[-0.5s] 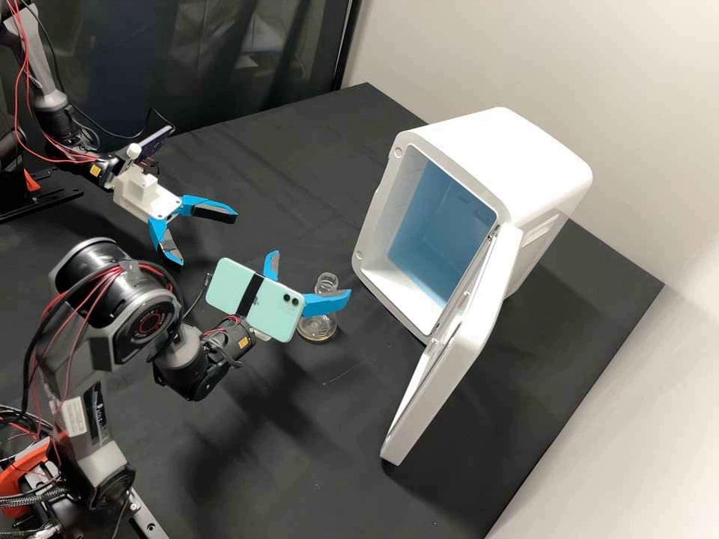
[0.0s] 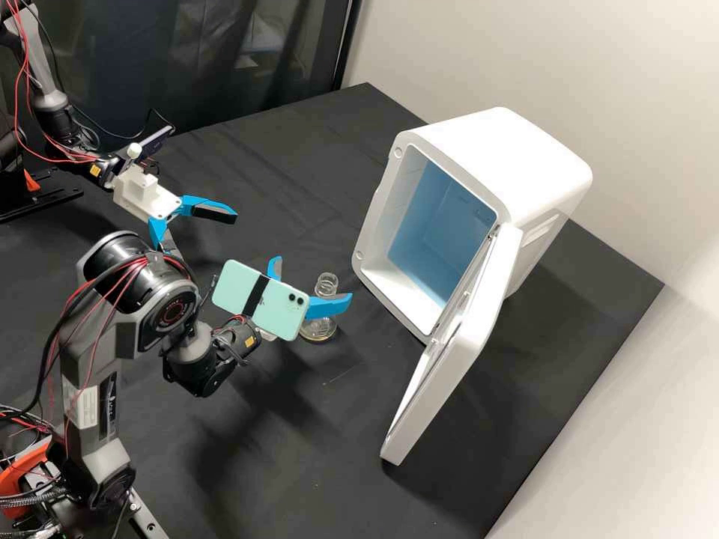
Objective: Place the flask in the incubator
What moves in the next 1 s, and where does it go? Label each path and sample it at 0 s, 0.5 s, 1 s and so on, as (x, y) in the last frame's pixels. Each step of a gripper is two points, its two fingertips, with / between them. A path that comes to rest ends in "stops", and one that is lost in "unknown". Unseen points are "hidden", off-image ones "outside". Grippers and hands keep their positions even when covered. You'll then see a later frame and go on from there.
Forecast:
right gripper: (281, 257)/(353, 295) (294, 268)/(363, 310) (304, 274)/(370, 315)

